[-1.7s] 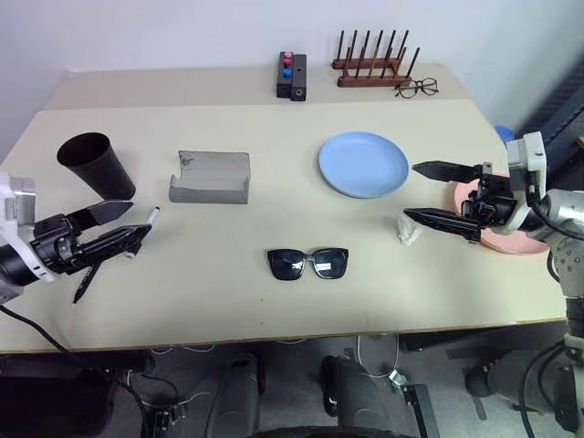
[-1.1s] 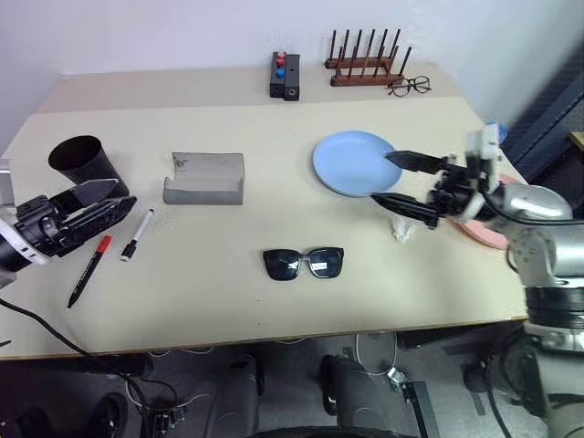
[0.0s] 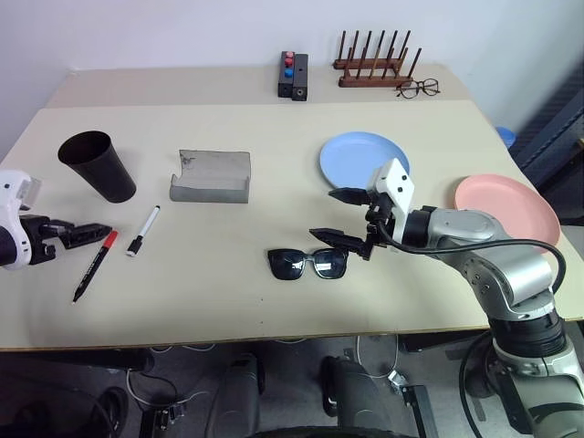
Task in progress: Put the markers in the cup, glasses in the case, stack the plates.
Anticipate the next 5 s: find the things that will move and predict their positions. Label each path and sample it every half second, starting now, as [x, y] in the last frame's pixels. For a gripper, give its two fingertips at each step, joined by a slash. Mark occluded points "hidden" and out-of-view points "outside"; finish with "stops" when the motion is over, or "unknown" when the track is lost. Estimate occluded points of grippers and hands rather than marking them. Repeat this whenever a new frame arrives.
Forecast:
black marker with red cap: [96, 265] [96, 265] [96, 265] [95, 256] [94, 243] [97, 206] [89, 145] [81, 84] [73, 92] [74, 105] [76, 118]
left gripper: [75, 225]/[112, 229] [83, 234]/[115, 239] [91, 242]/[117, 248] [97, 237]/[116, 242] [101, 226]/[111, 230] [103, 192]/[109, 195] [89, 131]/[95, 134] [76, 69]/[82, 73] [68, 79]/[74, 81] [69, 93]/[76, 95] [70, 107]/[78, 109]
right gripper: [328, 193]/[308, 231] [332, 196]/[312, 233] [336, 198]/[316, 235] [339, 198]/[319, 234] [341, 195]/[320, 230] [343, 192]/[322, 228] [344, 190]/[323, 226] [345, 189]/[325, 224] [349, 178]/[327, 213] [351, 163]/[328, 199] [353, 148]/[329, 184]

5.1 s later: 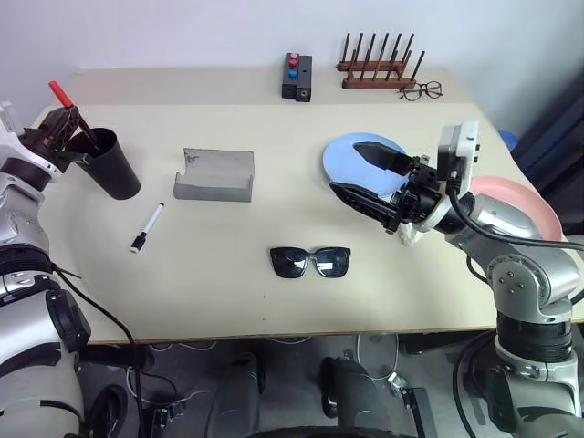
black marker with red cap: [76, 118] [86, 133] [96, 147] [99, 153] stops
left gripper: [70, 107]/[78, 109] [80, 111]/[99, 116] [89, 115]/[121, 122] [111, 157]/[145, 162] [136, 199]/[167, 203] [148, 201]/[179, 211] [152, 205]/[180, 217] [151, 211]/[167, 218] [153, 213]/[162, 217] [150, 208]/[172, 219] [154, 216]/[165, 222]
right gripper: [352, 145]/[329, 183] [353, 151]/[331, 190] [353, 157]/[332, 196] [356, 170]/[339, 210] [360, 182]/[345, 222] [360, 182]/[344, 221] [361, 182]/[344, 220] [362, 182]/[344, 219] [362, 180]/[343, 218] stops

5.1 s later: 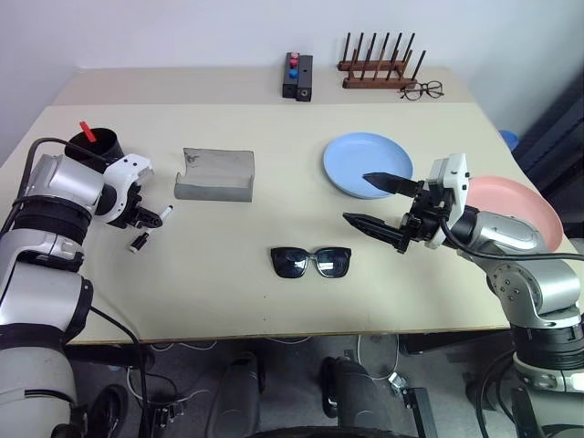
white marker with black cap: [151, 229] [147, 215] [144, 182] [130, 112] [76, 64] [59, 94] [62, 123] [101, 160] hidden hidden hidden
left gripper: [155, 218]/[162, 223] [150, 205]/[157, 209] [146, 174]/[152, 177] [129, 107]/[136, 110] [71, 57]/[79, 60] [54, 87]/[62, 89] [49, 108]/[61, 110] [46, 108]/[85, 110] [116, 133]/[148, 146] [204, 164]/[222, 191] [218, 182]/[230, 199]
right gripper: [362, 176]/[342, 214] [363, 174]/[343, 213] [364, 173]/[343, 212] [362, 170]/[342, 207] [359, 154]/[342, 189] [357, 151]/[339, 187] [356, 148]/[337, 185] [357, 148]/[337, 185] [368, 158]/[347, 195] [381, 171]/[360, 207] [384, 168]/[361, 204]

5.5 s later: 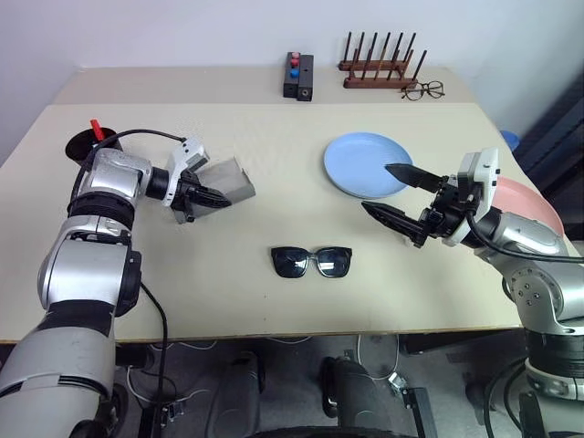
gray glasses case: [211, 190] [193, 234] [189, 256] [193, 262] stops
black sunglasses: [309, 262] [309, 262] [309, 262] [309, 262] [309, 262] [309, 262] [309, 262] [313, 268] [315, 243] [272, 206] [200, 227]
left gripper: [225, 197]/[232, 203] [201, 250]/[205, 258] [198, 274]/[202, 284] [206, 282]/[205, 294] [242, 216]/[237, 254] [312, 221]/[305, 257] [318, 245]/[303, 279] [317, 260]/[315, 268] [316, 237]/[316, 245] [270, 201]/[272, 209] [200, 220]/[200, 228]
right gripper: [384, 166]/[361, 203] [380, 180]/[360, 219] [369, 204]/[359, 253] [360, 211]/[353, 266] [362, 201]/[355, 255] [407, 214]/[390, 259] [416, 219]/[391, 265] [421, 215]/[394, 259] [415, 208]/[390, 252] [403, 203]/[381, 247] [394, 203]/[374, 247]

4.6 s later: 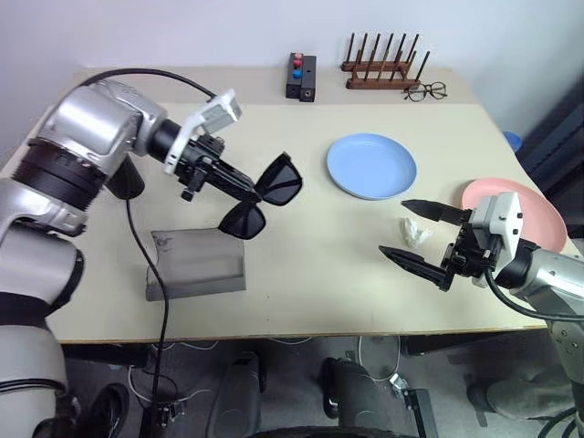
gray glasses case: [195, 263] [195, 263] [195, 263] [195, 266] [199, 267] [199, 269] [200, 270] [199, 271] [199, 272] [198, 278] [197, 282]
black sunglasses: [261, 198] [184, 235] [182, 260] [189, 269] [194, 276] [198, 276] [202, 276] [202, 276] [202, 276] [202, 276] hidden
left gripper: [258, 193]/[261, 201] [185, 226]/[185, 235] [185, 254]/[183, 262] [197, 266]/[195, 273] [203, 274]/[202, 282] [209, 261]/[201, 280] [218, 243]/[204, 272] [212, 239]/[204, 259] [205, 235]/[204, 245] [200, 247]/[200, 253] [205, 268]/[204, 275]
right gripper: [401, 203]/[379, 246] [392, 203]/[372, 247] [391, 201]/[370, 245] [392, 202]/[371, 245] [393, 203]/[373, 246] [394, 202]/[374, 246] [395, 201]/[374, 245] [391, 203]/[371, 247] stops

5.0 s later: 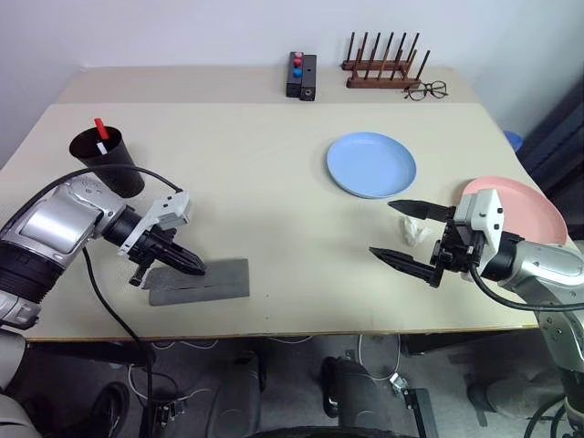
pink plate: [510, 215] [510, 215] [510, 215] [510, 215] [510, 215] [510, 215] [484, 147] [418, 123] [375, 145] [363, 161] [366, 163]
left gripper: [205, 268]/[204, 275] [203, 272]/[203, 277] [210, 245]/[203, 273] [241, 162]/[241, 193] [237, 143]/[238, 173] [247, 162]/[246, 196] [246, 152]/[248, 188] [238, 147]/[244, 182] [216, 148]/[228, 180] [215, 146]/[227, 179] [219, 151]/[230, 186]
right gripper: [387, 203]/[369, 248] [390, 202]/[370, 245] [389, 196]/[368, 241] [403, 178]/[377, 215] [458, 197]/[423, 220] [492, 222]/[466, 248] [462, 167]/[448, 180] [400, 156]/[394, 161] [359, 166]/[351, 175] [361, 169]/[340, 194] [401, 174]/[372, 197]

